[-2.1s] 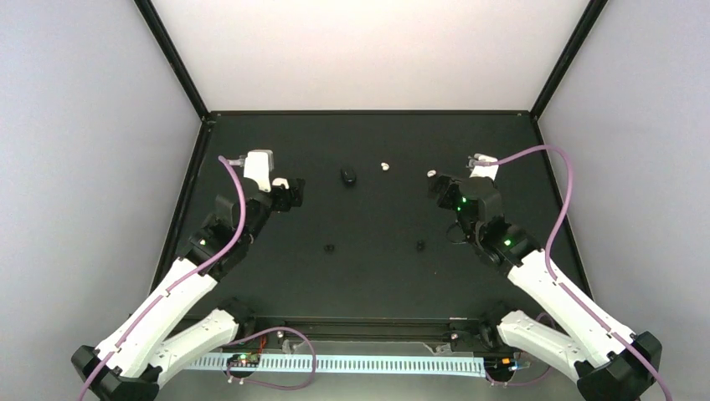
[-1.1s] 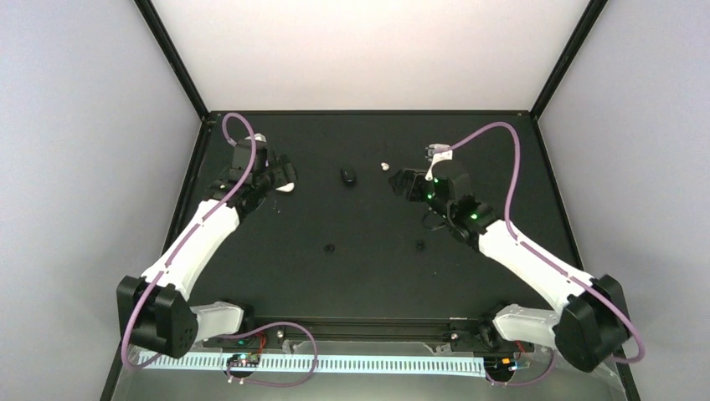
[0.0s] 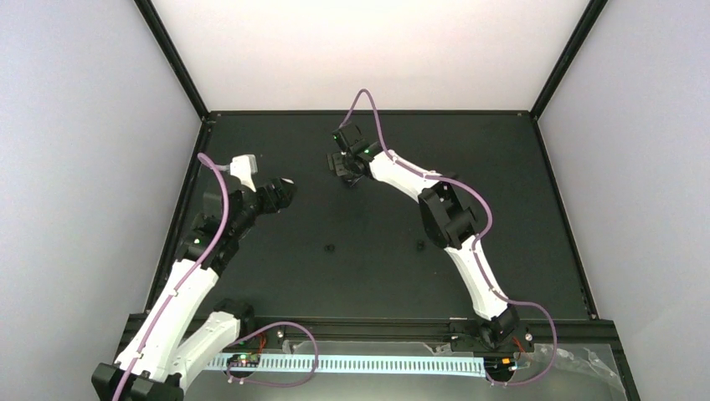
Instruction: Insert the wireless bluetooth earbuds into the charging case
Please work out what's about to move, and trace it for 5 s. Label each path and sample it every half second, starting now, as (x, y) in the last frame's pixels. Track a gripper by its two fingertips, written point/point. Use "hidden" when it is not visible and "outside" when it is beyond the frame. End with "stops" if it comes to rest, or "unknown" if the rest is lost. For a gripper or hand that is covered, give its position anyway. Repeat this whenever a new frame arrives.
left gripper: (292, 183)/(292, 199) (293, 183)/(291, 198) (294, 183)/(291, 198) (293, 183)/(291, 198) (295, 184)/(293, 199) (297, 185)/(295, 199) (301, 187)/(299, 199) (305, 189)/(303, 200) (308, 191)/(306, 202) (321, 201)/(319, 212) (342, 219)/(341, 231)
right gripper: (336, 177)/(332, 157) (343, 184)/(339, 165) (347, 185)/(342, 168) (350, 186)/(345, 170) (365, 207)/(359, 192) (384, 247)/(376, 233) (385, 265)/(377, 250) (386, 266)/(377, 251) (387, 263)/(379, 249) (383, 255)/(379, 241) (370, 250)/(368, 236)

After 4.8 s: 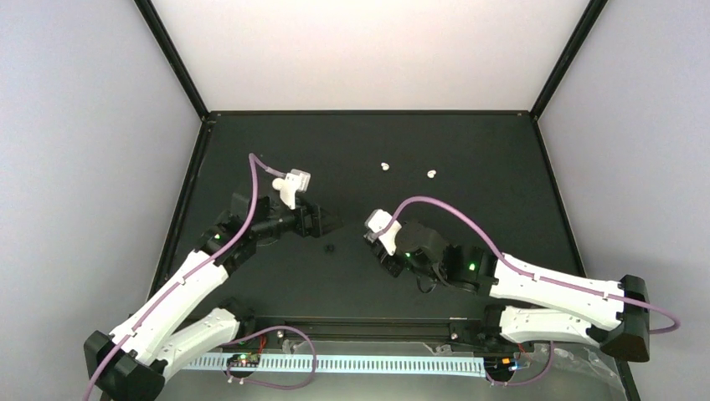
left gripper: (338, 216)/(338, 227) (348, 224)/(347, 239) (354, 229)/(352, 247) (356, 227)/(354, 246) (356, 229)/(353, 246) (354, 229)/(352, 243) (355, 227)/(354, 238) (356, 230)/(354, 242) stops
right gripper: (373, 249)/(371, 236) (363, 251)/(364, 237) (356, 251)/(359, 237) (354, 248)/(356, 234) (352, 246)/(355, 232) (352, 247)/(356, 229) (357, 257)/(365, 225) (367, 250)/(379, 218) (371, 255)/(381, 222) (363, 255)/(368, 231) (361, 250)/(367, 234)

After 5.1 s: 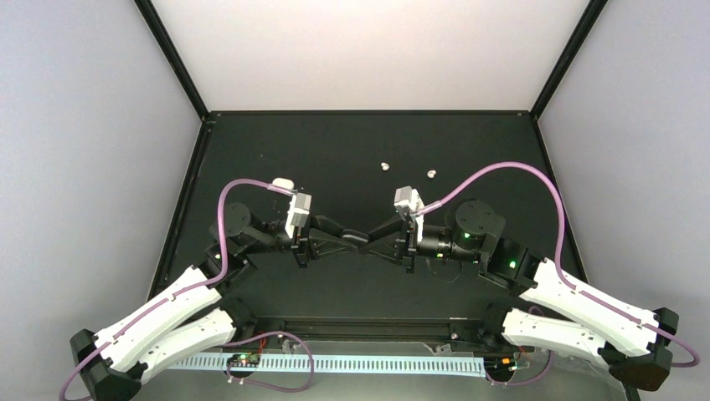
right gripper: (361, 248)/(366, 235) (360, 246)/(366, 234) (360, 245)/(366, 232) (361, 244)/(366, 230) (361, 245)/(368, 224) (363, 245)/(376, 214) (359, 247)/(371, 217) (364, 237)/(377, 209) (365, 234)/(379, 206) (363, 236)/(377, 209) (361, 241)/(373, 213)

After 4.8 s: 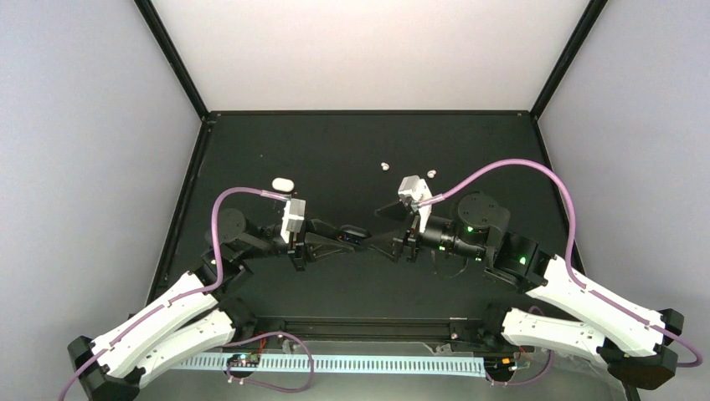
right gripper: (362, 240)/(374, 213) (359, 244)/(372, 214) (362, 236)/(369, 216) (364, 233)/(365, 220) (362, 235)/(367, 216) (362, 236)/(370, 212) (362, 233)/(366, 216) (362, 231)/(361, 220) stops

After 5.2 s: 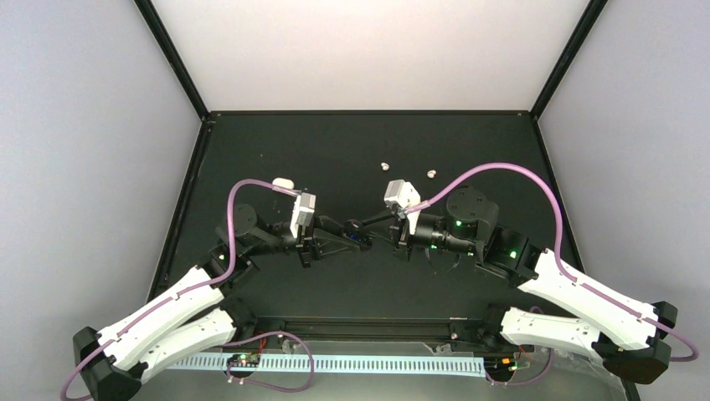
black charging case: (357, 235) (356, 233) (352, 232) (347, 231) (343, 235) stops
left gripper: (357, 234)/(358, 247) (356, 232)/(357, 247) (352, 231)/(353, 245) (347, 231)/(348, 245) (343, 235)/(345, 248) stops
right gripper: (363, 230)/(359, 224) (363, 229)/(365, 215) (363, 230)/(373, 206) (392, 230)/(395, 213) (418, 239)/(418, 226) (422, 248)/(425, 234) (421, 249)/(424, 235) (420, 249)/(423, 236) (418, 249)/(421, 238) (417, 248)/(420, 240) (415, 241)/(417, 235)

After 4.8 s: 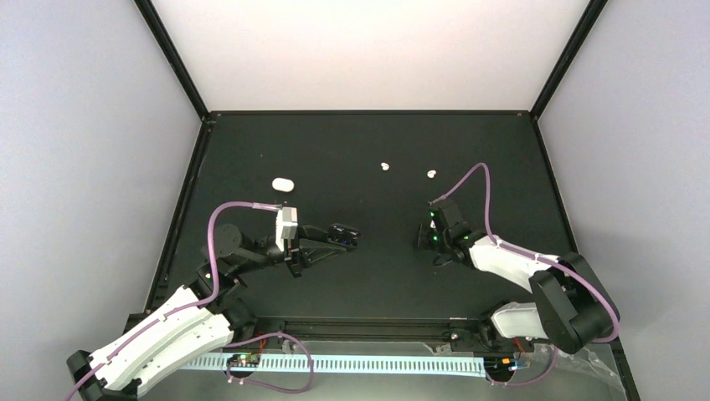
black charging case: (344, 236) (344, 239) (344, 244) (343, 247) (343, 250) (342, 255) stops
black earbud: (420, 245) (411, 226) (397, 231) (392, 242) (377, 257) (361, 264) (352, 263) (348, 263) stops
left gripper: (344, 236)/(345, 249) (344, 238)/(346, 252) (344, 244)/(345, 258) (343, 247)/(343, 261) (342, 250)/(342, 265) stops
right gripper: (417, 247)/(419, 240) (410, 229)/(412, 223) (397, 235)/(398, 229) (392, 245)/(392, 239) (378, 260)/(377, 254) (362, 266)/(361, 261) (353, 266)/(352, 260) (349, 266)/(348, 259) stops

